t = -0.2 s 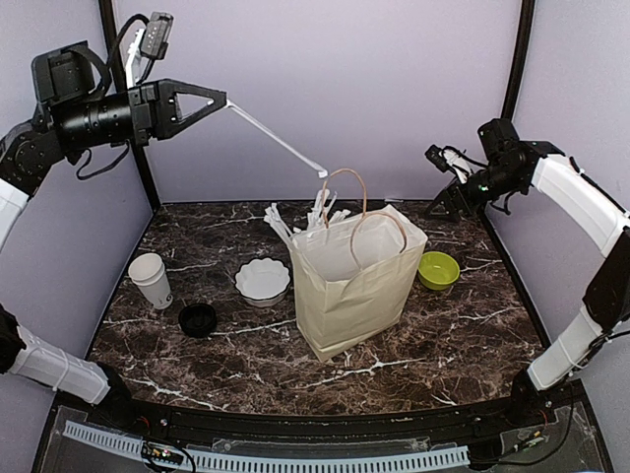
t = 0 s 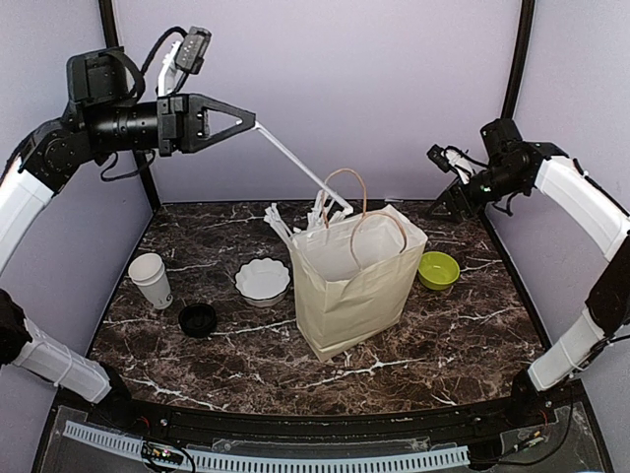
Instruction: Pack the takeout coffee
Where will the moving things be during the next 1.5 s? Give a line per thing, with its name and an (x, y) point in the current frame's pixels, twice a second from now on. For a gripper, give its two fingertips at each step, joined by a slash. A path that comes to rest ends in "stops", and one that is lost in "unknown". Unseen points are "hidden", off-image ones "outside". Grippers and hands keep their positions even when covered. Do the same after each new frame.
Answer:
white paper-wrapped straw: (303, 168) (371, 261) hidden hidden
robot's left gripper: (254, 121)/(254, 121) (340, 206)/(341, 206) (345, 212)/(358, 217) (257, 148)/(292, 164)
robot's right gripper: (428, 215)/(441, 201) (429, 220)/(442, 206) (430, 216)/(444, 200) (453, 172)/(481, 161)

